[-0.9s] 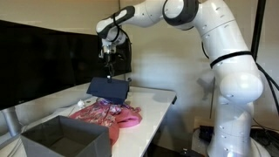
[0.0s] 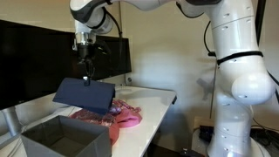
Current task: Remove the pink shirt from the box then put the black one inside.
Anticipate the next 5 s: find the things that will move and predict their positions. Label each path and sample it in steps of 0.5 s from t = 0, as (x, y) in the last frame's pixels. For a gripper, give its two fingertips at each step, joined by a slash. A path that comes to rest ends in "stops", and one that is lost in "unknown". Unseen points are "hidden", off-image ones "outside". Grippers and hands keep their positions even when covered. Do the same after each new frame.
folded dark navy shirt: (85, 95) (68, 102) (47, 109) (57, 118) (65, 129) (70, 137) (68, 138) (65, 138) (62, 139) (59, 142) (57, 144)
gripper: (88, 86)/(88, 86) (68, 91)/(67, 91) (51, 96)/(49, 96) (64, 107)/(62, 107) (71, 118)/(68, 118) (70, 127)/(68, 127) (58, 123)/(55, 124) (57, 120)/(55, 120) (60, 127)/(57, 127) (65, 126)/(51, 126) (70, 123)/(46, 123)

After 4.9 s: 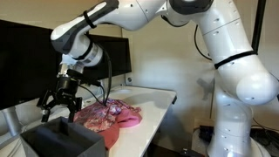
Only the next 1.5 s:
gripper: (70, 123)/(46, 123) (76, 121)/(55, 123) (90, 112)/(76, 118) (117, 91)/(108, 96)

